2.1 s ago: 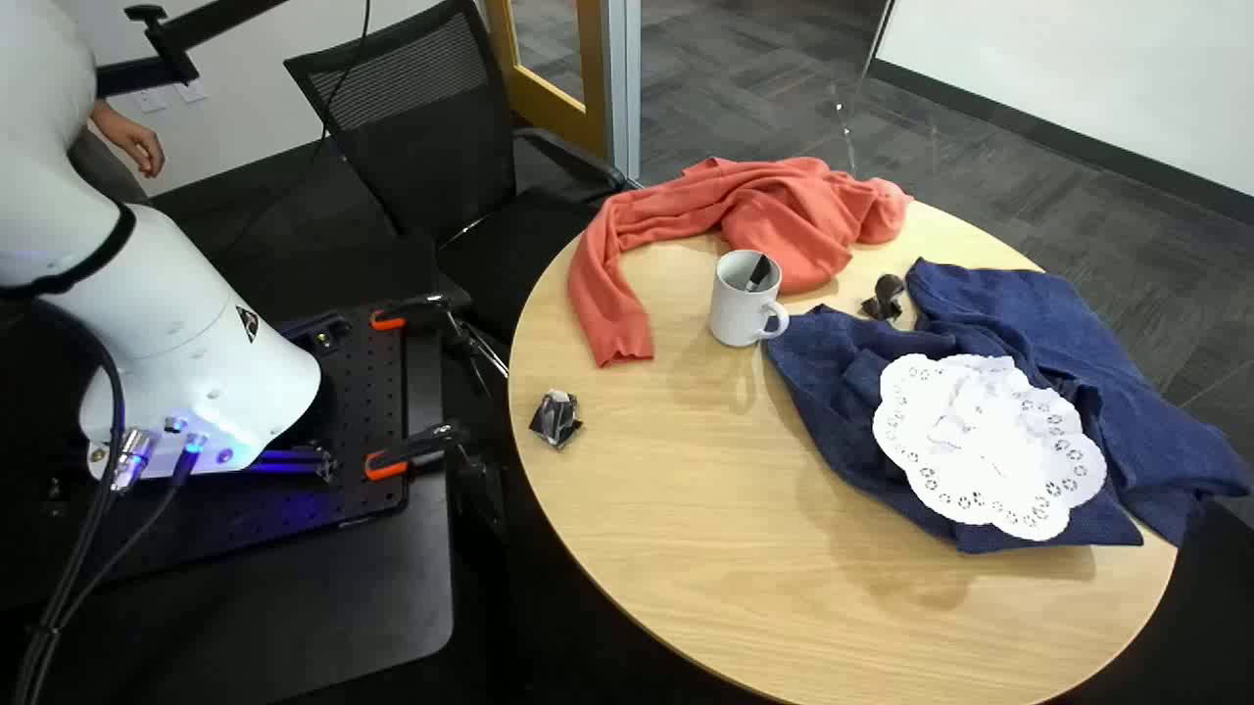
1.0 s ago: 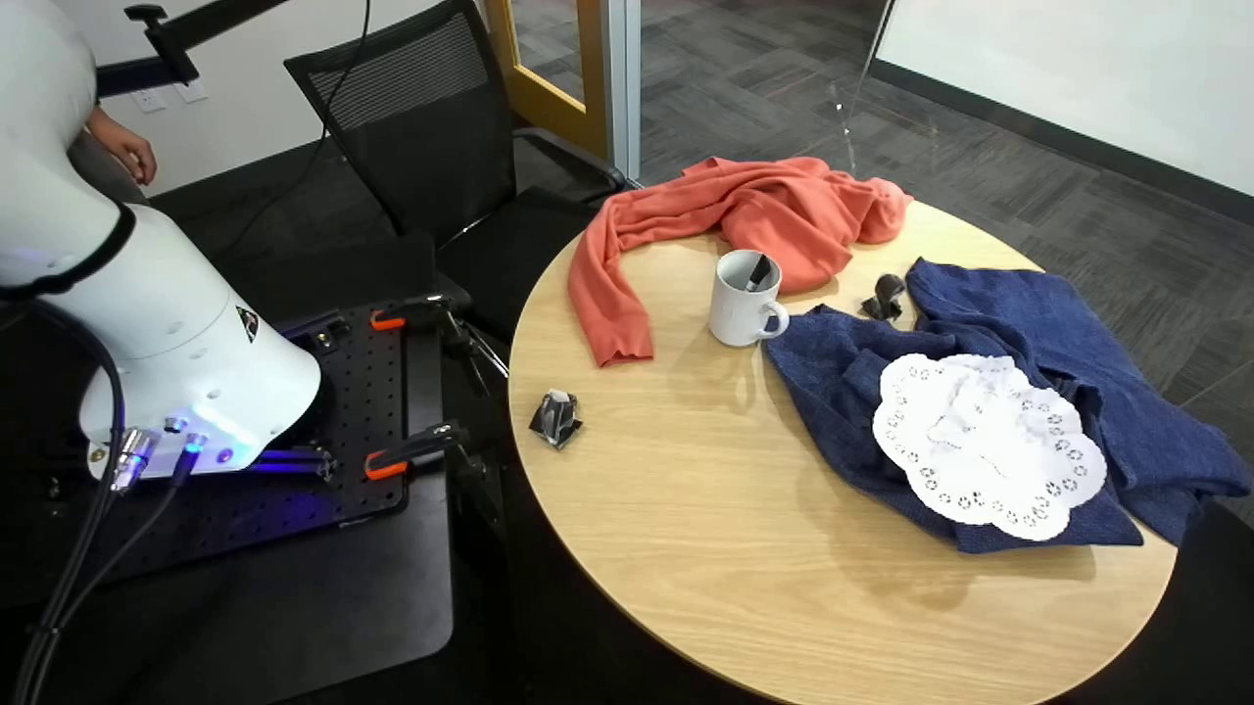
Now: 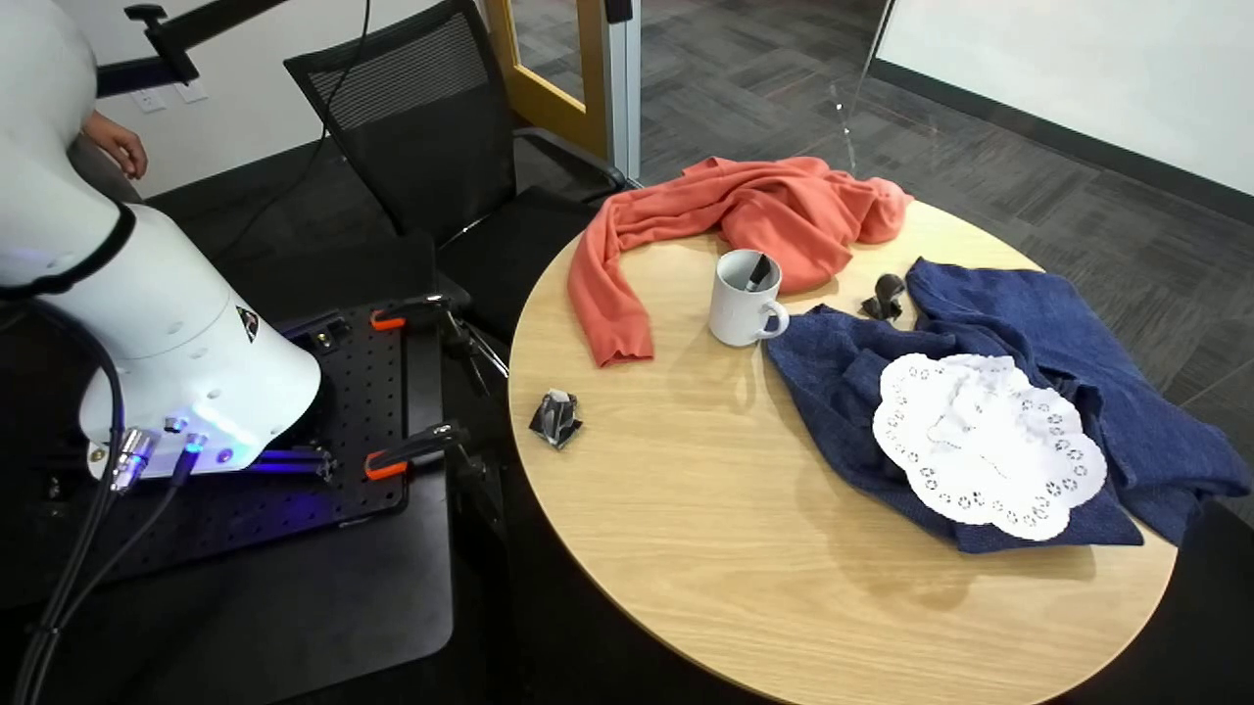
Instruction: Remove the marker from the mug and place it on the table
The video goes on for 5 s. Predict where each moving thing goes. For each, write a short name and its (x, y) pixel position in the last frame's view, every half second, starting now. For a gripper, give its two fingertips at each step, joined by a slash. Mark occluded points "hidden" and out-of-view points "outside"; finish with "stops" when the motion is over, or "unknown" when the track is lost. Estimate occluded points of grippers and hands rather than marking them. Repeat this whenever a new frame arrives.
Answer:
gripper: (624, 18)/outside (677, 90)/(646, 63) (687, 113)/(656, 84) (715, 126)/(683, 96) (744, 195)/(714, 159) (742, 229)/(714, 192) (756, 241)/(726, 205) (756, 251)/(740, 231) (760, 266)/(745, 246) (756, 274)/(746, 260) (756, 278)/(745, 263)

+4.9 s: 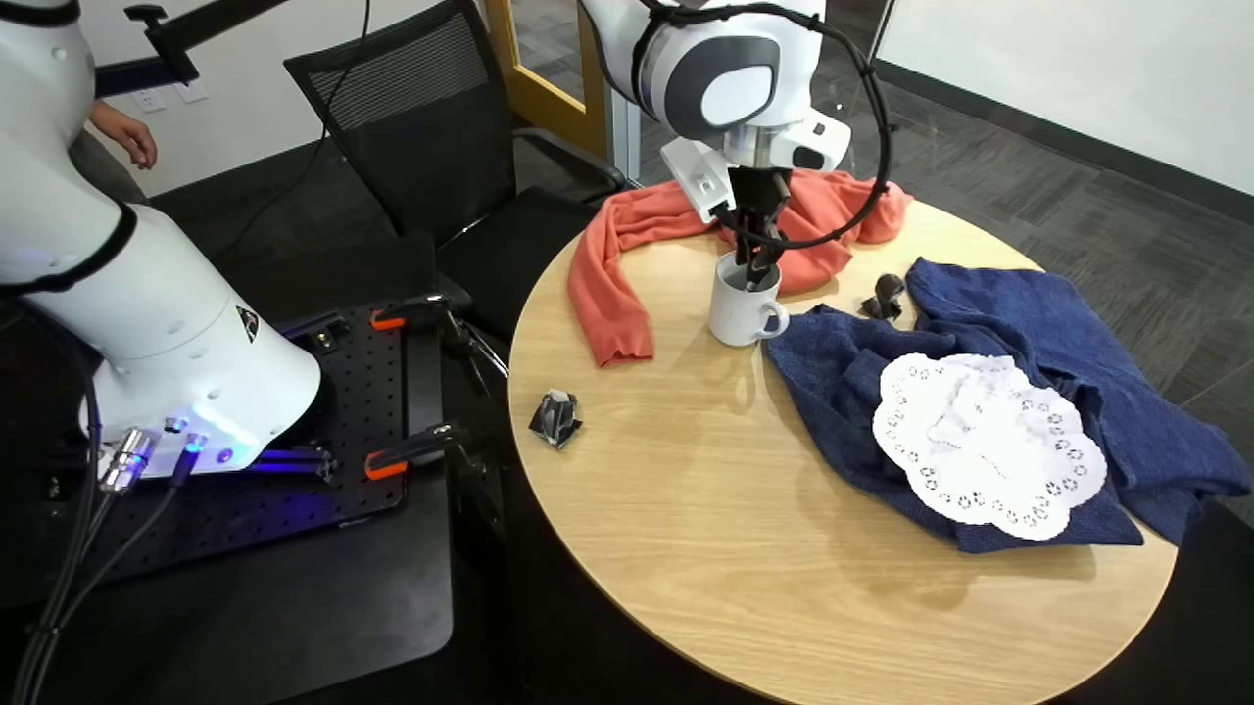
gray marker with black cap: (747, 292) (747, 292) (747, 294) (750, 288) (761, 247) (759, 214) (741, 233) (714, 295) (685, 369) (656, 443) (654, 464)
gripper: (755, 277)/(745, 262) (761, 282)/(749, 266) (766, 286)/(754, 273) (769, 279)/(761, 270) (784, 228)/(775, 220) (788, 172)/(779, 164) (771, 191)/(763, 182) (746, 275)/(740, 265) (722, 370)/(715, 360) (684, 428)/(678, 418) (682, 447)/(673, 430)

